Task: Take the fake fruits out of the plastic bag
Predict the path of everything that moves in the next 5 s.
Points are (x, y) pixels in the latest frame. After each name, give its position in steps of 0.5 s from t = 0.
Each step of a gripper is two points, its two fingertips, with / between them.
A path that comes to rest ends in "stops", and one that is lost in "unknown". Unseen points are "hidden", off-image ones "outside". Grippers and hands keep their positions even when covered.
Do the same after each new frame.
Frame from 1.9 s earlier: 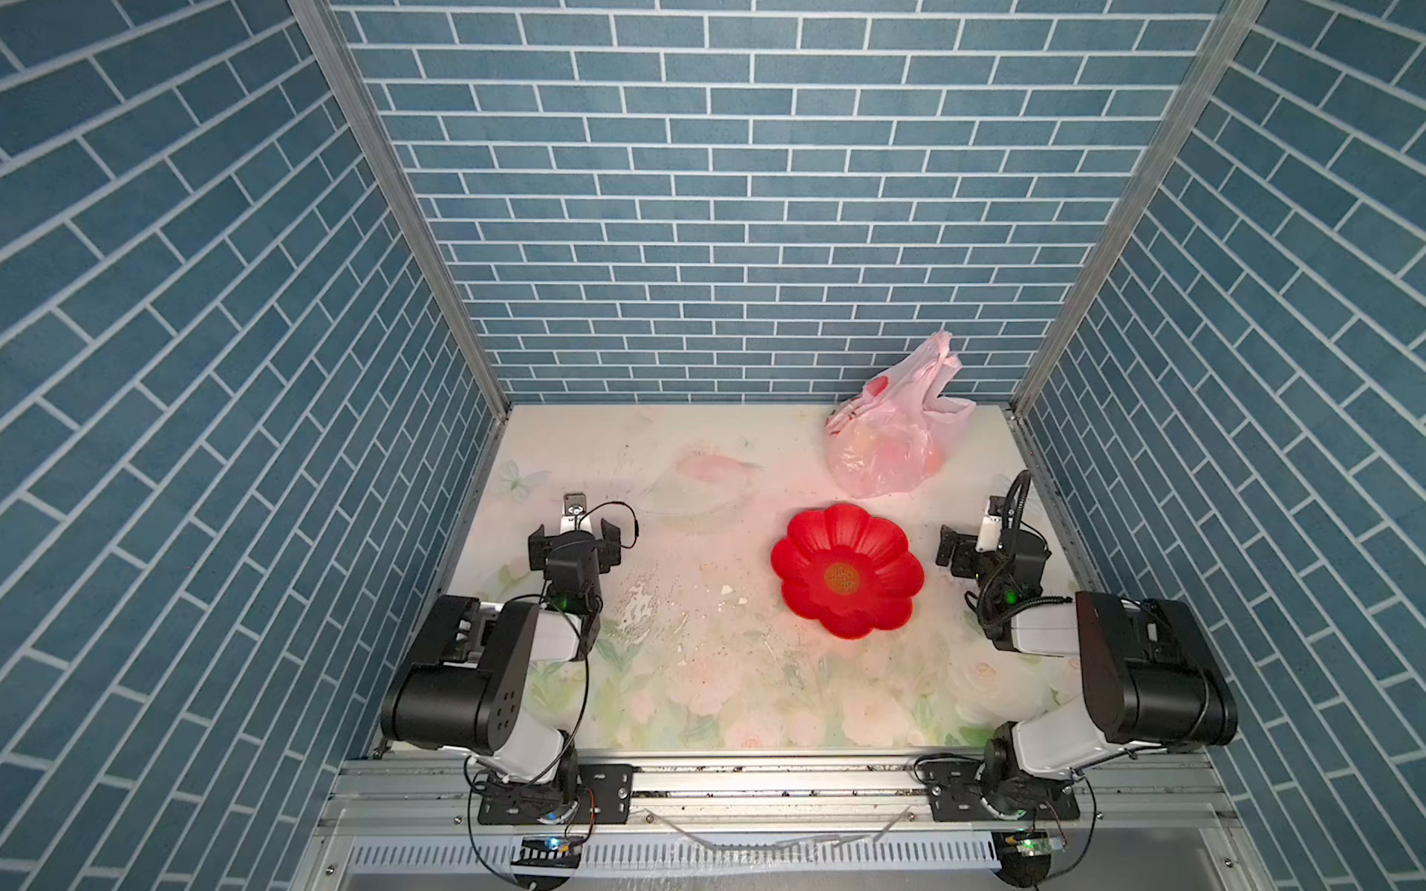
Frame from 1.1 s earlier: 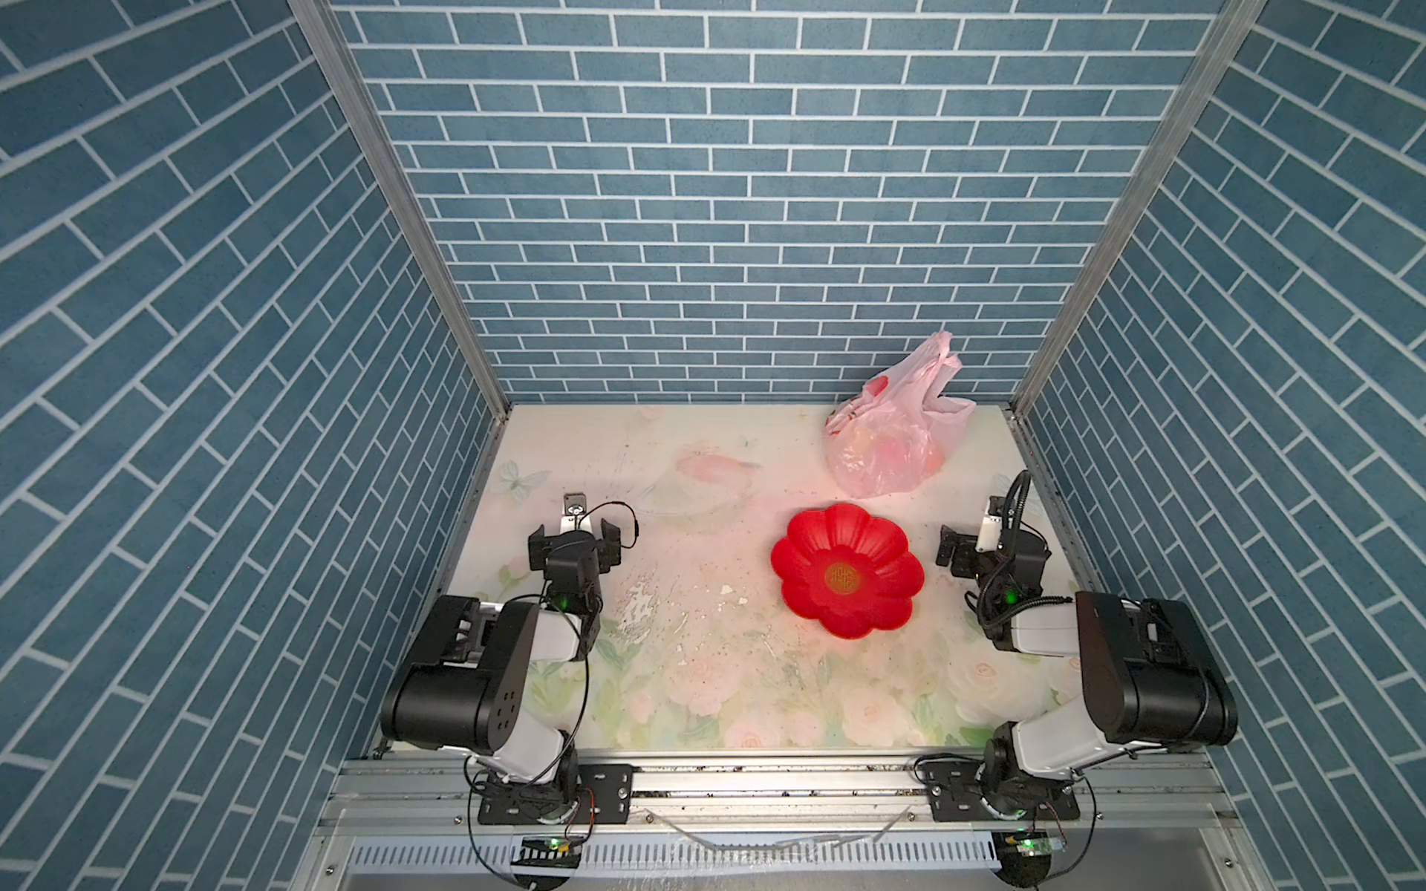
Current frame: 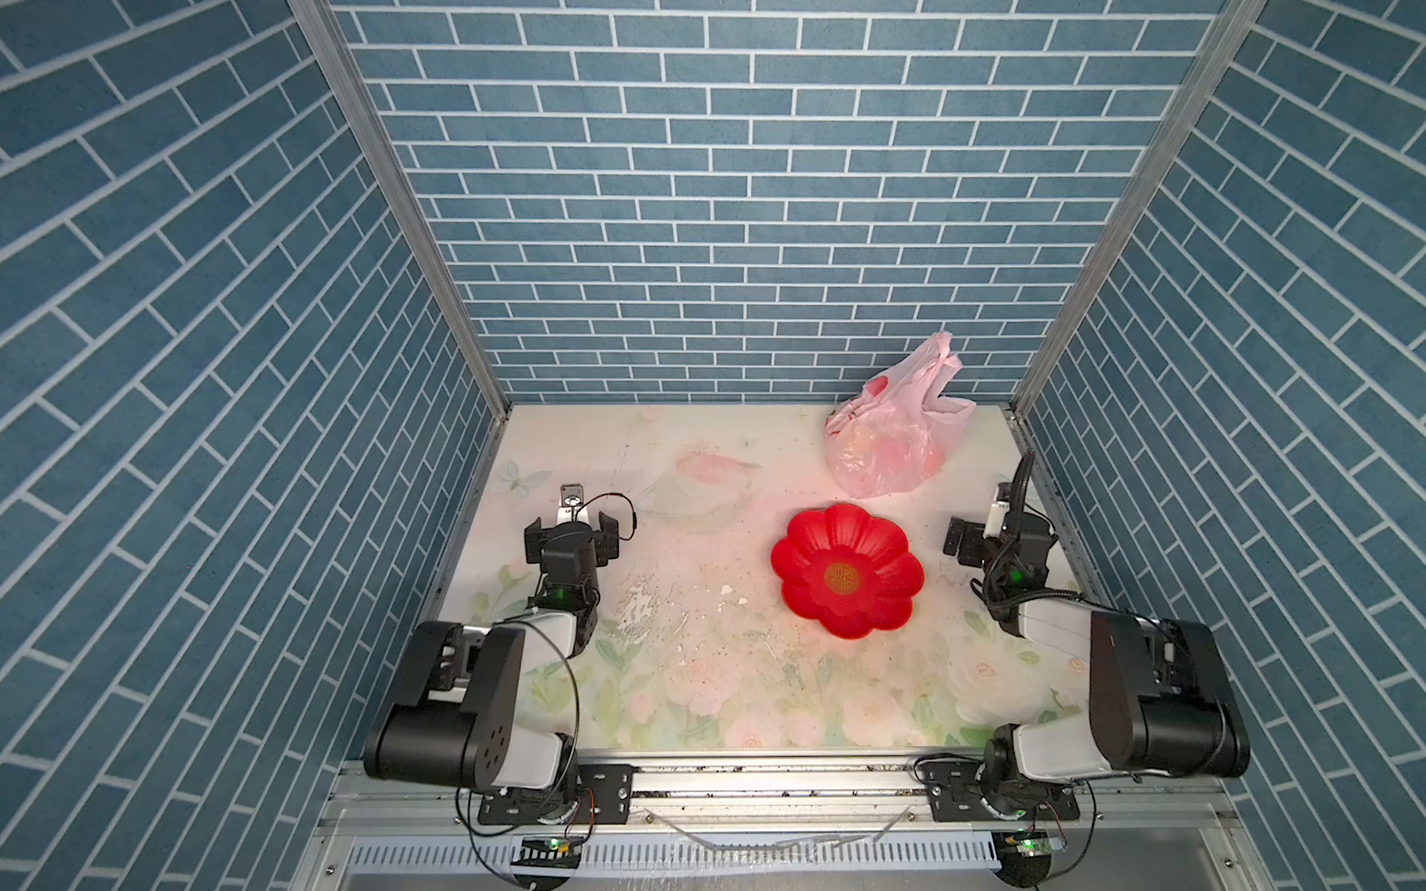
red flower-shaped bowl: (847, 568) (847, 568) (847, 568) (847, 569) (849, 570) (854, 606) stops
pink plastic bag: (896, 430) (896, 430) (896, 430) (896, 430) (896, 430) (896, 430) (896, 430) (896, 430) (893, 431) (888, 434) (869, 440)
robot's left gripper: (541, 519)/(599, 514) (497, 463)/(558, 436) (557, 460)/(615, 444) (578, 471)/(637, 463) (576, 469)/(636, 463) (580, 470)/(640, 464) (588, 473)/(646, 468) (597, 477)/(653, 472) (604, 478)/(658, 474) (614, 483)/(667, 480) (616, 492)/(668, 486)
robot's right gripper: (954, 520)/(1008, 530) (960, 505)/(1009, 532) (905, 571)/(934, 585) (891, 607)/(914, 620) (892, 613)/(896, 615) (903, 653)/(908, 656) (914, 634)/(952, 655) (928, 530)/(971, 541) (914, 400)/(952, 410) (901, 375)/(912, 377) (851, 375)/(851, 375)

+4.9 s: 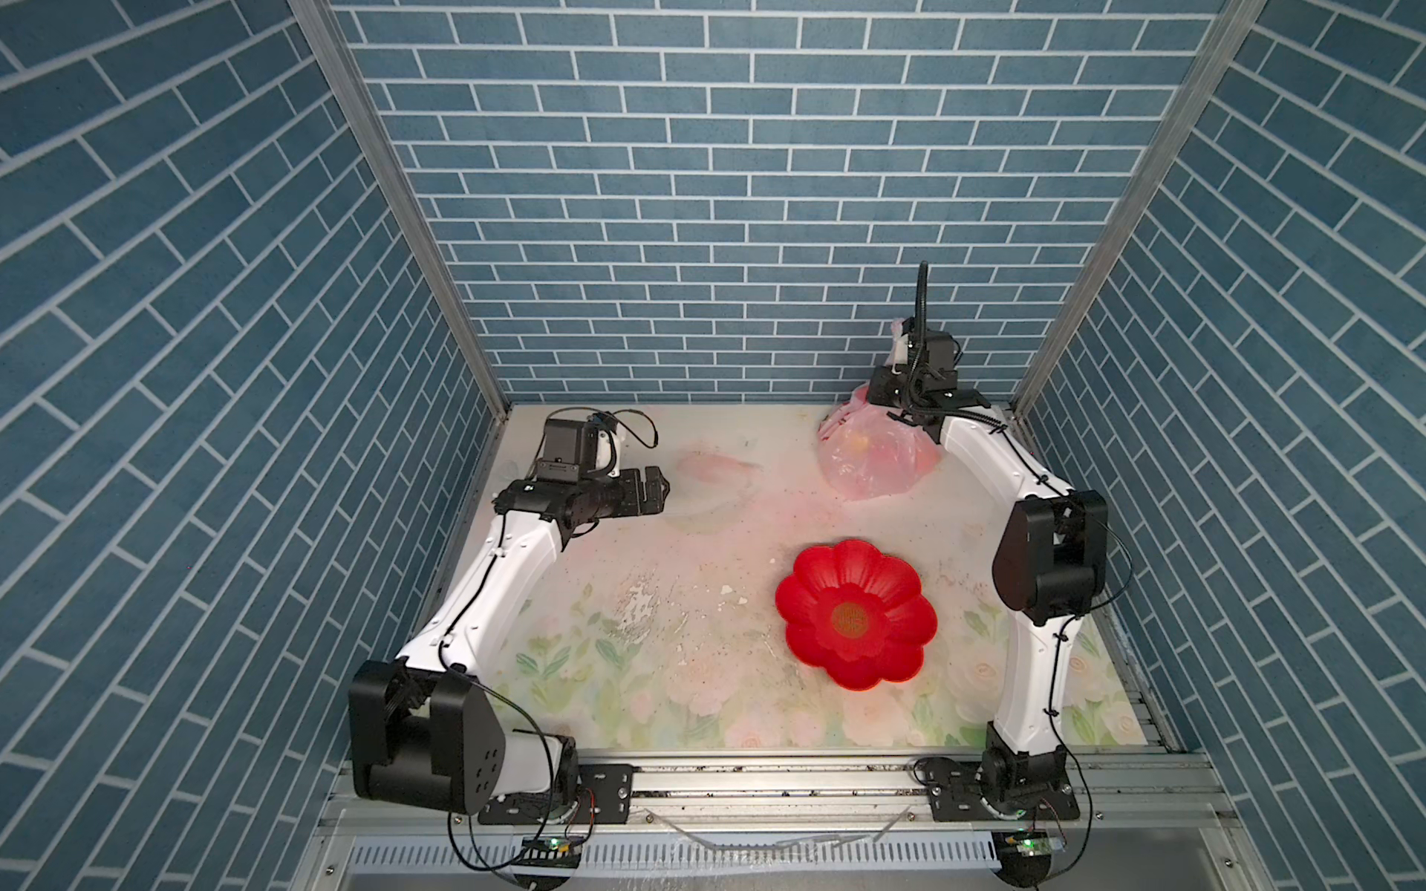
pink plastic bag: (880, 437) (824, 454) (767, 471) (711, 488) (714, 491) (715, 492) (713, 492) (712, 491) (695, 477) (670, 448) (664, 450)
robot's left gripper: (616, 491)/(668, 486) (592, 485)/(645, 471) (553, 493)/(609, 470) (612, 483)/(658, 462) (661, 441)/(710, 437) (695, 428)/(715, 428) (696, 437)/(697, 437) (694, 451)/(695, 451) (675, 447)/(676, 447) (596, 363)/(598, 363) (601, 384)/(602, 384)
robot's right gripper: (873, 378)/(874, 378) (736, 403)/(736, 403) (663, 426)/(670, 424) (700, 455)/(726, 449) (761, 457)/(789, 451) (788, 448)/(811, 446) (759, 456)/(784, 451) (727, 423)/(754, 413) (717, 401)/(720, 400) (707, 378)/(708, 378) (707, 401)/(708, 401)

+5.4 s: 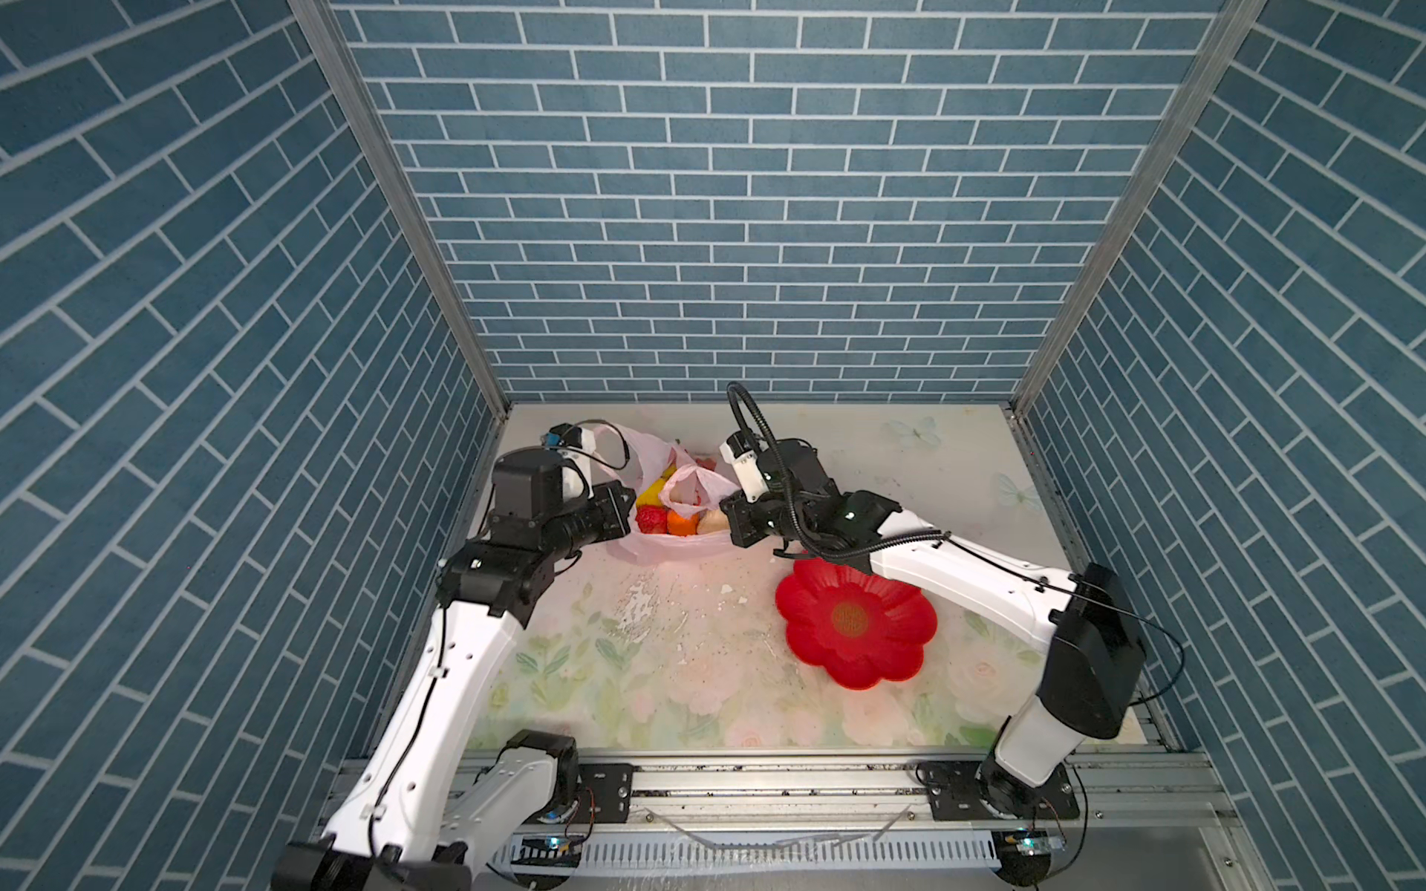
pink plastic bag: (673, 499) (678, 549) stops
orange fake fruit: (682, 523) (694, 564) stops
red fake fruit: (653, 519) (662, 562) (662, 570) hidden hidden (669, 561) (669, 561) hidden hidden hidden hidden
robot's left gripper: (632, 493)/(633, 493) (600, 586)/(602, 585) (612, 581)/(613, 581) (608, 594)/(614, 591) (599, 599)/(624, 584) (589, 581)/(620, 563) (563, 605)/(601, 586) (626, 558)/(667, 551) (644, 535)/(690, 535) (632, 543)/(677, 546) (626, 556)/(665, 558)
robot's right gripper: (722, 505)/(723, 504) (749, 554)/(749, 554) (757, 554)/(763, 553) (764, 549)/(774, 548) (758, 550)/(760, 549) (754, 548)/(755, 548) (745, 540)/(746, 540) stops

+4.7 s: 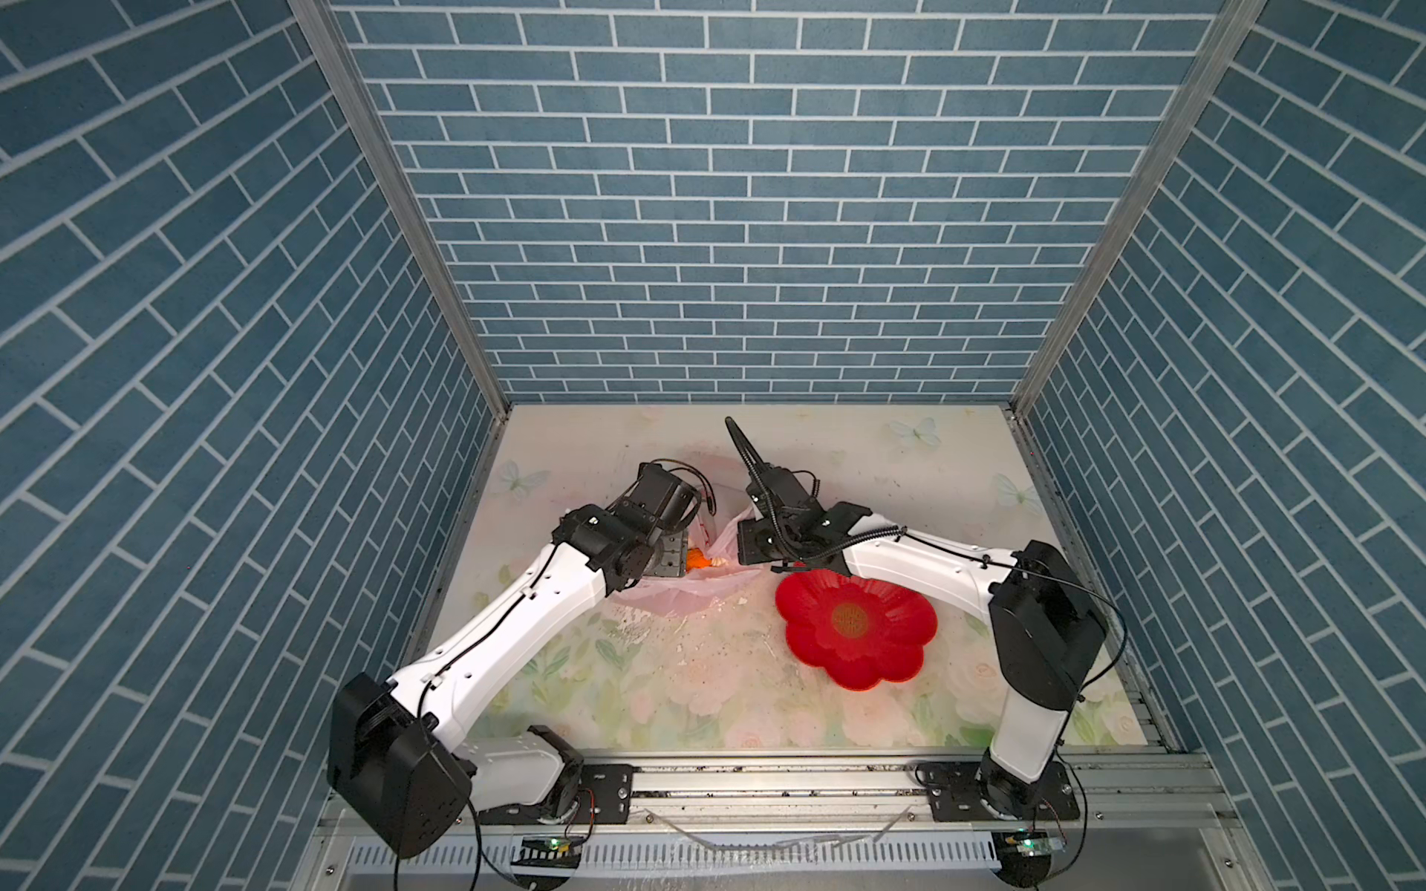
orange fake fruit: (695, 561) (695, 561) (695, 561) (693, 569) (693, 570) (693, 570) (693, 571) (693, 572) (693, 572) (695, 575) (688, 595)
robot's left gripper: (629, 546)/(674, 550) (632, 552)/(659, 552) (645, 556)/(647, 556) (628, 588)/(629, 588) (633, 587)/(634, 587) (634, 579)/(635, 578) (630, 578)/(631, 578) (627, 581)/(628, 581) (624, 585)/(625, 584) (617, 578)/(618, 578) (600, 557)/(601, 557)
robot's right gripper: (743, 540)/(743, 540) (742, 539)/(743, 539) (748, 544)/(749, 544) (768, 566)/(772, 566) (758, 583)/(776, 578) (775, 562)/(792, 553) (672, 538)/(688, 526) (678, 555)/(696, 539) (688, 545)/(694, 540) (679, 504)/(680, 504) (668, 474)/(669, 474)

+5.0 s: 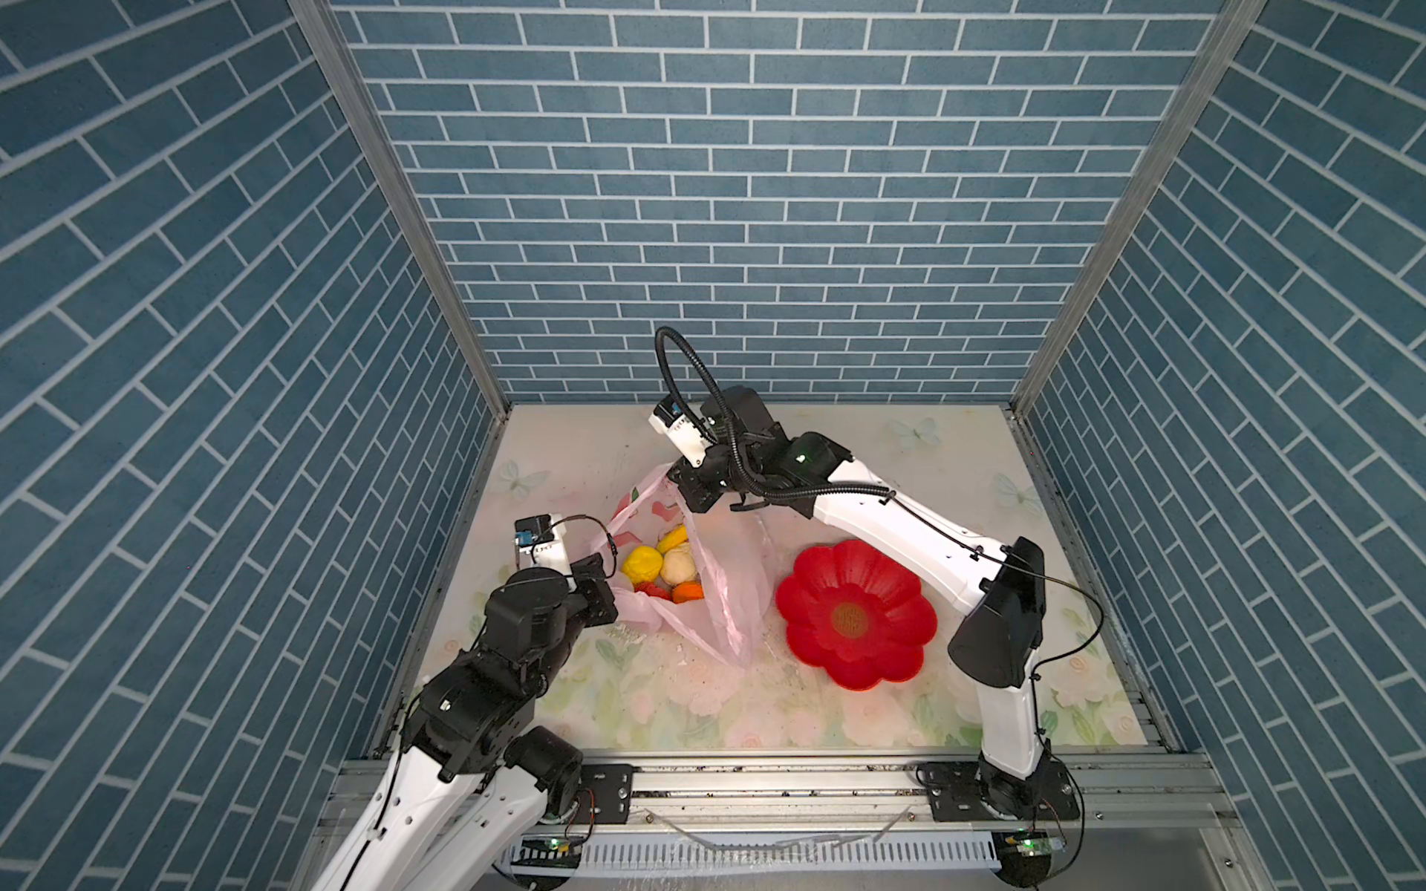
pink plastic bag: (684, 568) (690, 574) (714, 584) (719, 586) (711, 586) (706, 591) (701, 593) stops
robot's left gripper: (600, 557)/(601, 557) (609, 571)/(611, 571) (625, 627)/(626, 627) (619, 634)/(620, 634) (629, 621)/(630, 620) (619, 628)/(620, 628) (616, 634)/(617, 633) stops
robot's right gripper: (668, 474)/(669, 474) (677, 476)/(677, 475) (701, 526)/(711, 519) (734, 511)/(756, 495) (696, 573)/(701, 568) (684, 656)/(688, 652) (703, 640)/(714, 632) (672, 590)/(694, 580) (666, 599)/(706, 584) (665, 608)/(698, 596) (668, 607)/(691, 599)

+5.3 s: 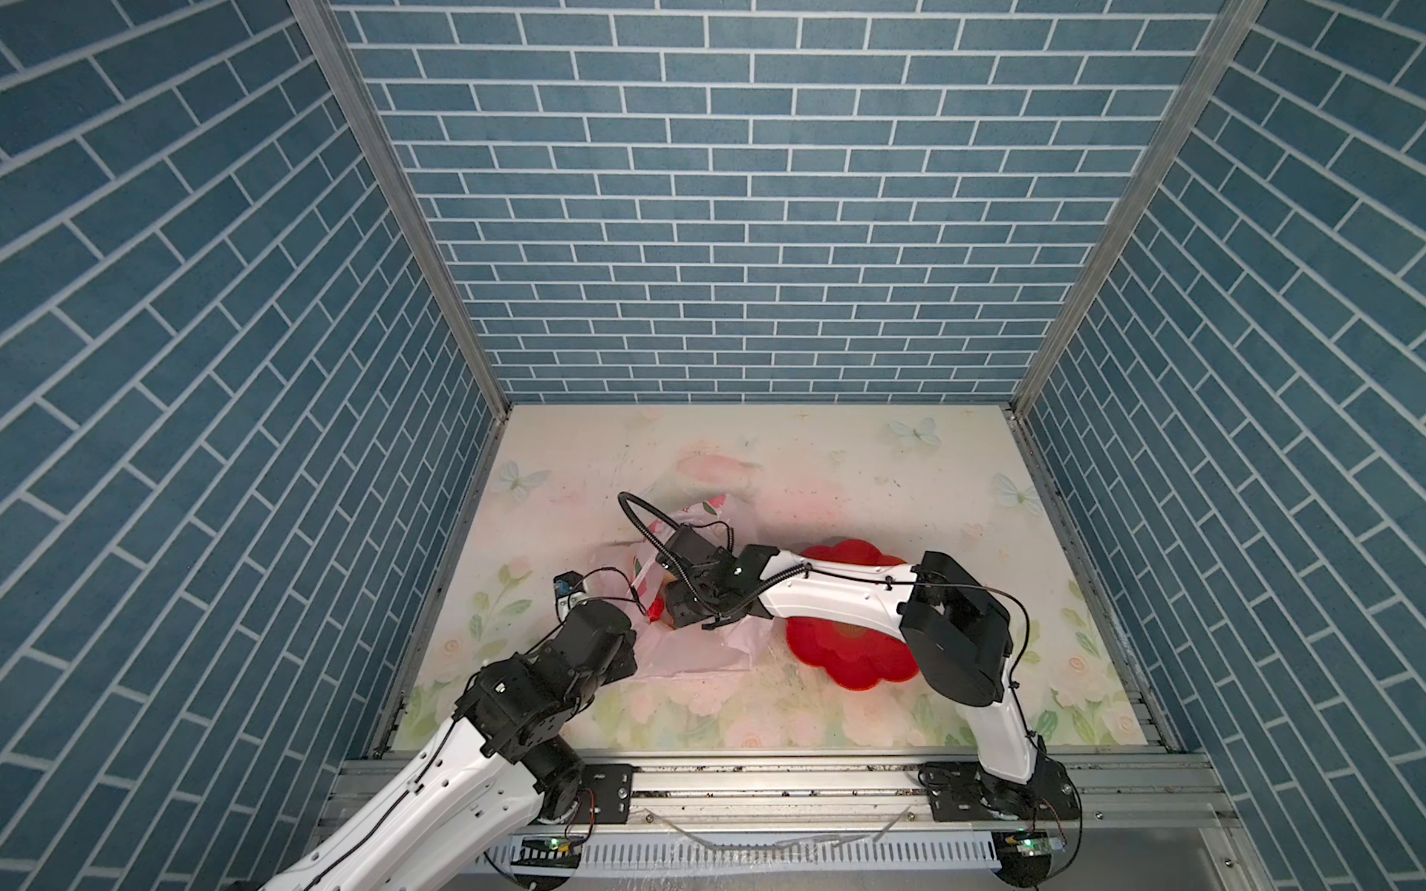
orange fake fruit: (675, 599) (673, 584) (680, 566) (751, 517) (819, 539) hidden hidden hidden (829, 599) stops
robot's right gripper: (669, 605)/(691, 597) (661, 599)/(684, 588) (671, 580)/(694, 567) (741, 504)/(766, 493) (807, 546)/(832, 539) (822, 595)/(847, 591) (817, 604)/(841, 602) (816, 609)/(845, 607) (819, 608)/(860, 604) (825, 549)/(856, 542) (717, 526)/(744, 510)

